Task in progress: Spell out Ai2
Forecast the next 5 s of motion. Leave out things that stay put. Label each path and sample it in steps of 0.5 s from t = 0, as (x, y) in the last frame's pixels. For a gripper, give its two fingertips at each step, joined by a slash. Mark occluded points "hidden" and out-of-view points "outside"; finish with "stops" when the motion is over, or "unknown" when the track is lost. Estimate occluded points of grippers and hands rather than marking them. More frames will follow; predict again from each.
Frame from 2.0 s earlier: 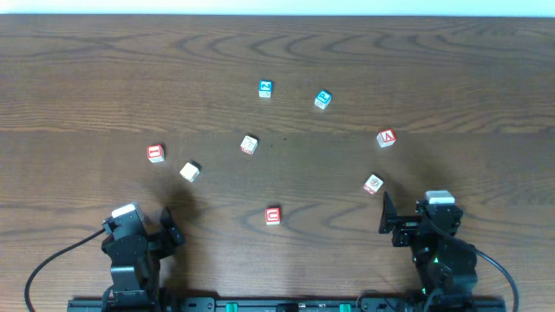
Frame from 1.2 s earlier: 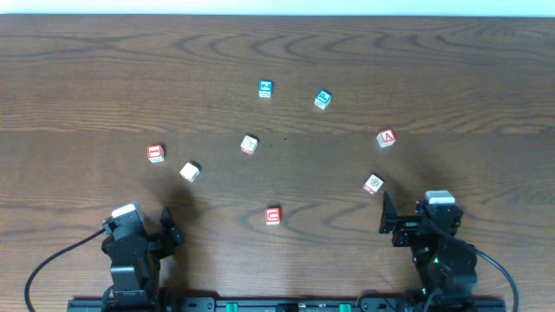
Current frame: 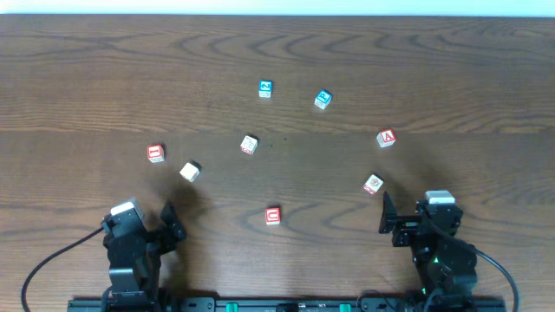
robot's left gripper: (129, 218)/(169, 203) (132, 186)/(172, 175) (123, 155)/(165, 143) (131, 139)/(173, 133) (133, 142)/(174, 138) (138, 154)/(177, 150) (135, 160)/(174, 155) (146, 158)/(168, 155) (146, 152)/(167, 149) (150, 152)/(164, 151) (152, 153)/(162, 151)

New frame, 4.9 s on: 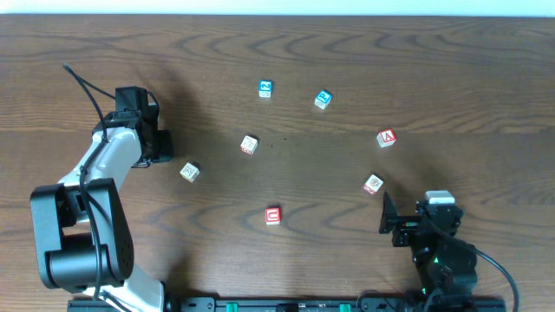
robot's left gripper: (152, 152)/(162, 151) (155, 150)/(164, 146) (171, 107)/(178, 99) (241, 105)/(248, 97) (252, 102)/(257, 94) (271, 101)/(277, 92) (292, 110)/(297, 101) (277, 132)/(279, 122) (277, 138)/(278, 128) stops

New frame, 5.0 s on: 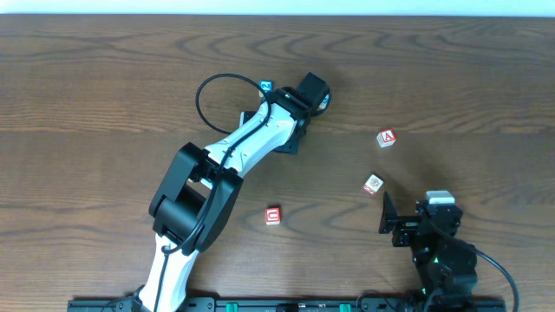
robot's left gripper: (280, 139)/(282, 130) (280, 141)/(282, 128) (277, 143)/(279, 121) (268, 148)/(271, 122) (240, 103)/(254, 67) (236, 78)/(276, 64) (248, 76)/(282, 89) (248, 75)/(280, 82) (251, 84)/(281, 91) (254, 85)/(276, 89) (255, 84)/(276, 87)

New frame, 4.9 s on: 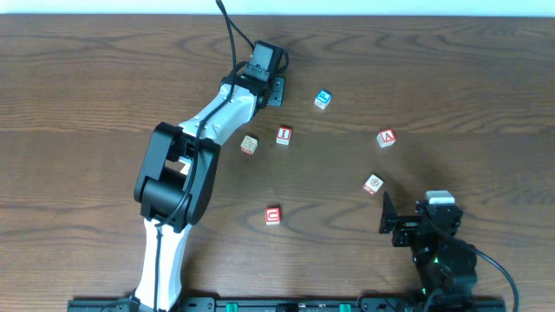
robot's left gripper: (255, 84)/(276, 88) (256, 89)/(276, 92) (259, 86)/(275, 89) (260, 86)/(273, 89) (261, 84)/(272, 92) (262, 81)/(271, 94) (263, 82)/(270, 96) (261, 79)/(272, 98) (266, 88)/(274, 100) (269, 89)/(274, 98) (271, 84)/(275, 93)

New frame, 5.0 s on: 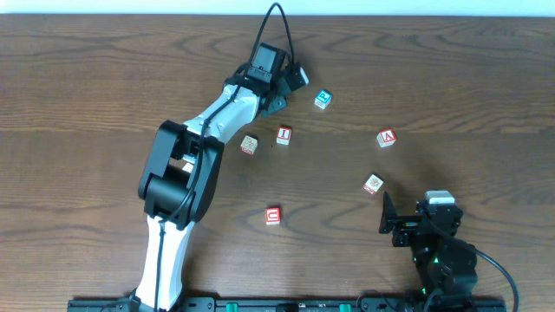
blue number 2 block: hidden (293, 94) (304, 121) (313, 141) (309, 134) (300, 126) (298, 124) (297, 125) (299, 127) stops
robot's left gripper: (271, 84)/(275, 93) (287, 91)/(291, 101) (309, 124)/(311, 135) (310, 138)/(311, 147) (302, 129)/(302, 138) (296, 122)/(297, 131) (293, 120)/(294, 130) (292, 122)/(293, 131) (294, 123)/(296, 132) (295, 124)/(297, 137) (296, 121)/(299, 137)

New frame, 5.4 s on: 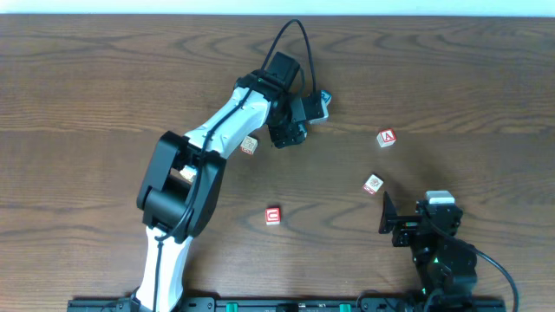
robot's left gripper: (294, 116)/(299, 141) (263, 79)/(276, 124) (216, 104)/(233, 153) (166, 124)/(198, 178) (146, 161)/(178, 215) (147, 155)/(181, 208) (170, 138)/(204, 188) (189, 101)/(225, 141) (205, 91)/(237, 120) (222, 108)/(252, 125) (227, 114)/(256, 128)
robot's right gripper: (387, 194)/(433, 192) (387, 194)/(433, 192) (387, 194)/(433, 192) (387, 194)/(433, 192) (387, 189)/(433, 187) (386, 176)/(411, 178) (382, 162)/(407, 164) (364, 101)/(404, 105) (376, 94)/(419, 94) (374, 127)/(409, 125) (375, 134)/(409, 130)

